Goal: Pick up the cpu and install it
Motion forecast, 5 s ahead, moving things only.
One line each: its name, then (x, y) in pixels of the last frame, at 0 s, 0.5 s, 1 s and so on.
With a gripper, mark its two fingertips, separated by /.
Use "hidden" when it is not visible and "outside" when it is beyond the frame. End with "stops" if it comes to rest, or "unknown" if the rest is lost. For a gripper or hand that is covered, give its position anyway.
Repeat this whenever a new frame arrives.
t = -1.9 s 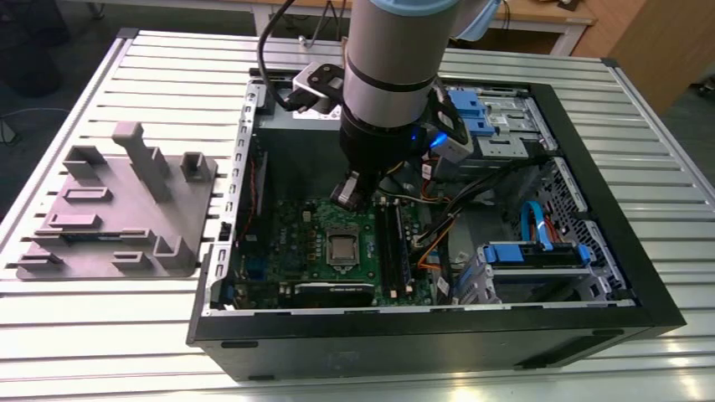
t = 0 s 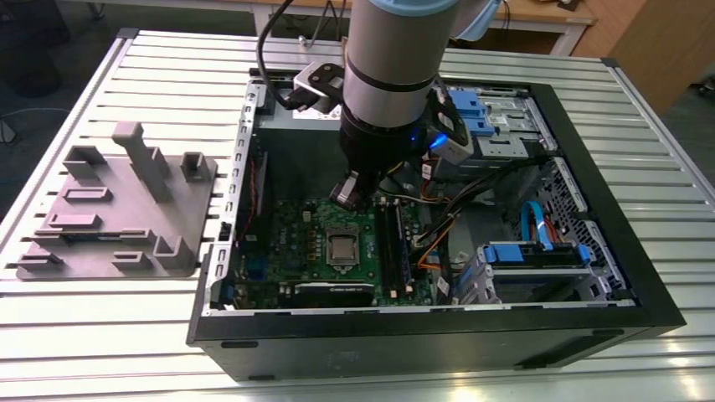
gripper: (364, 211)/(364, 211) (364, 211)/(364, 211) (364, 211)/(364, 211) (364, 211)/(364, 211) (364, 210)/(364, 210) (364, 210)/(364, 210) (360, 210)/(360, 210) (359, 206)/(359, 206) (355, 204)/(355, 204) (354, 199)/(354, 199) (354, 196)/(354, 196)

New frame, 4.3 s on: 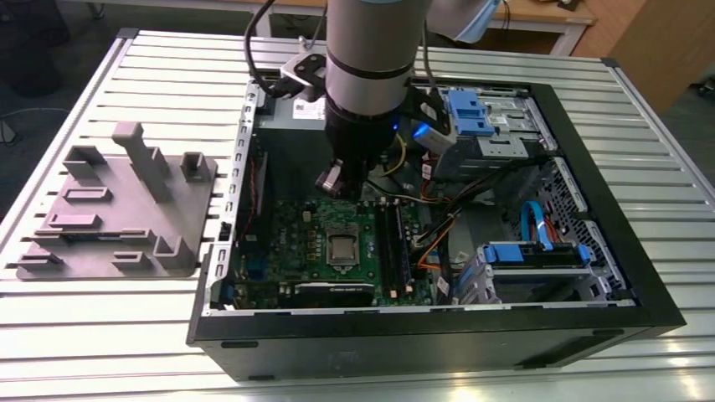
gripper: (355, 201)/(355, 201) (354, 197)/(354, 197) (354, 195)/(354, 195) (357, 190)/(357, 190) (362, 190)/(362, 190) stops

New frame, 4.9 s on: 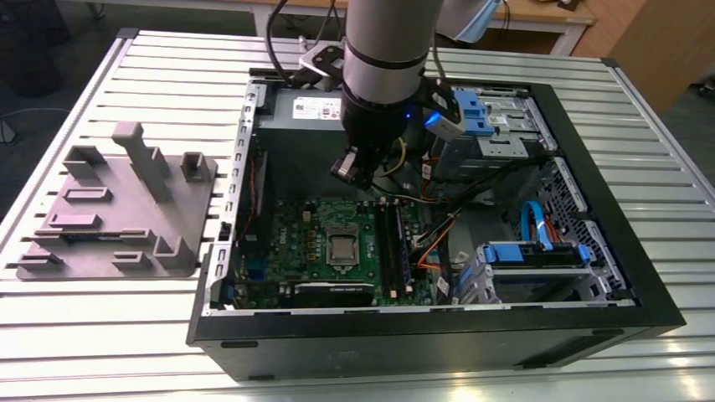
gripper: (366, 188)/(366, 189) (366, 189)/(365, 189) (366, 189)/(365, 190) (365, 190)/(365, 190) (366, 193)/(365, 193) (366, 197)/(365, 197) (366, 201)/(366, 201) stops

